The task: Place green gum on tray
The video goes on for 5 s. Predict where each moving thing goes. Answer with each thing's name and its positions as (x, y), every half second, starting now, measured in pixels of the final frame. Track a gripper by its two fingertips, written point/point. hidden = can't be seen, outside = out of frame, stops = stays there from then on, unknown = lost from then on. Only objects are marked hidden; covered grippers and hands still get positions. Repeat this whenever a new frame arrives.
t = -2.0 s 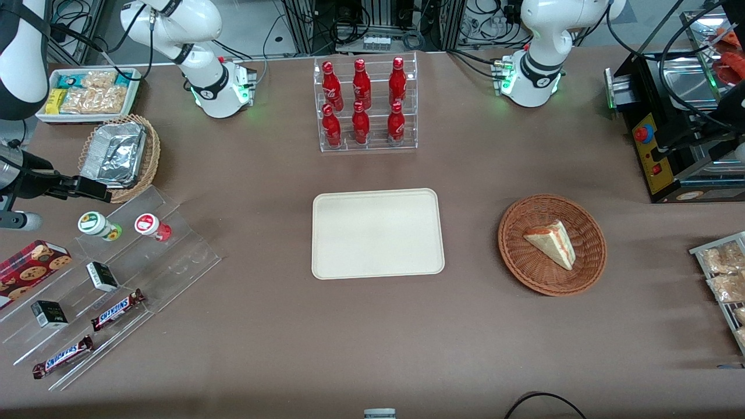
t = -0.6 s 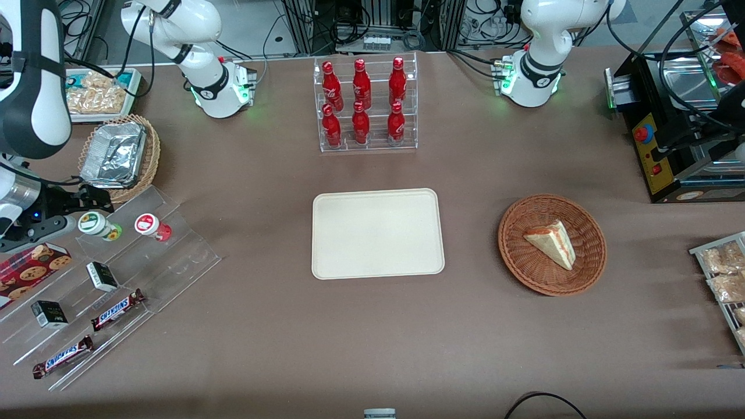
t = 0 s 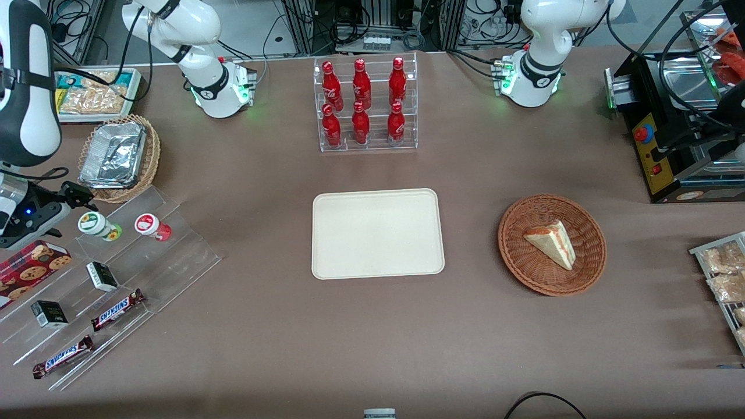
green gum canister: (99, 226) (99, 226) (95, 225) (91, 224) (95, 223) (127, 223) (160, 222) hidden hidden hidden hidden
gripper: (61, 233)/(94, 210) (72, 234)/(104, 212) (83, 233)/(109, 215) (87, 232)/(106, 218) (73, 227)/(94, 212) (85, 227)/(107, 211) (144, 226)/(165, 213) (205, 219)/(227, 211) (252, 222)/(274, 218) (297, 225)/(318, 223) (332, 224)/(352, 224)

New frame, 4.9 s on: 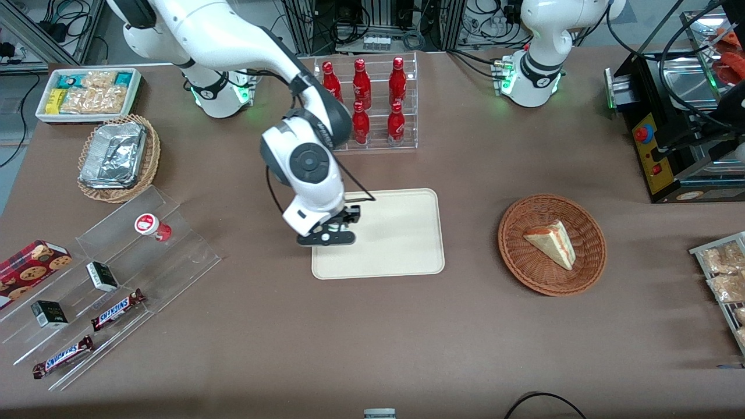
gripper: (325, 225)/(346, 224) (351, 224)/(370, 224) (360, 223)/(379, 223) (362, 224)/(381, 224) (358, 224)/(386, 223) (357, 225)/(387, 224) (354, 225)/(386, 222) (324, 222)/(358, 214) (280, 208)/(316, 197) (216, 221)/(253, 209) (157, 231)/(196, 224)

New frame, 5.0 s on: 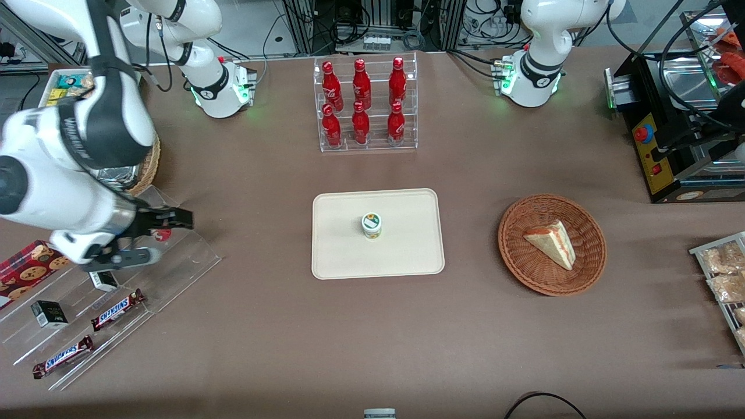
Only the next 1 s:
gripper: (152, 232)/(190, 226) (115, 226)/(153, 224) (108, 202)/(146, 203)

